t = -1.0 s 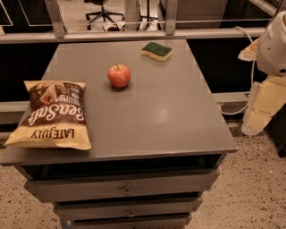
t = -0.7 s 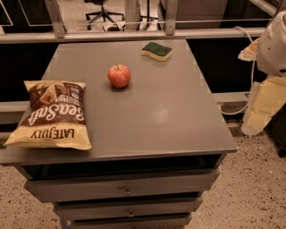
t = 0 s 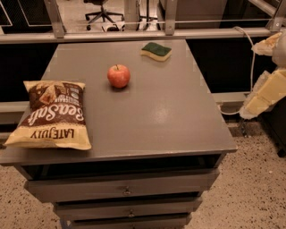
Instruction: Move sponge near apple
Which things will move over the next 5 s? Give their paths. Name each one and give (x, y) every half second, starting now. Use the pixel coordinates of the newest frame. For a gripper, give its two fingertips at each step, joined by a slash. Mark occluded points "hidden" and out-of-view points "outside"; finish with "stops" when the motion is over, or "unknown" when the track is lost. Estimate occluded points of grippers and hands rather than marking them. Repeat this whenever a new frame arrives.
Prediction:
robot gripper: (244, 114)/(253, 49) (242, 96)/(263, 42) (228, 85)/(254, 44) (215, 81)/(244, 47) (213, 81)/(244, 48) (206, 74)/(238, 47) (199, 70)/(230, 47) (189, 67)/(217, 44) (179, 64)/(205, 39) (168, 62)/(194, 38) (163, 62)/(188, 38)

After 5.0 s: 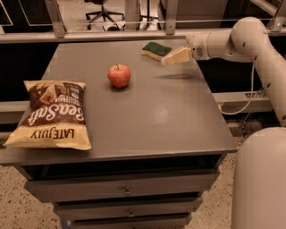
green and yellow sponge: (157, 51) (157, 51) (157, 51) (156, 52) (154, 52) (152, 54) (151, 60) (149, 65) (147, 72) (147, 77) (149, 80)
robot gripper: (163, 62)/(188, 38) (160, 61)/(185, 38) (159, 62)/(182, 40) (157, 62)/(178, 42) (157, 61)/(169, 46) (156, 62)/(164, 51) (156, 67)/(163, 55) (156, 72)/(163, 60) (155, 79)/(161, 65) (155, 85)/(161, 71) (156, 88)/(163, 75)

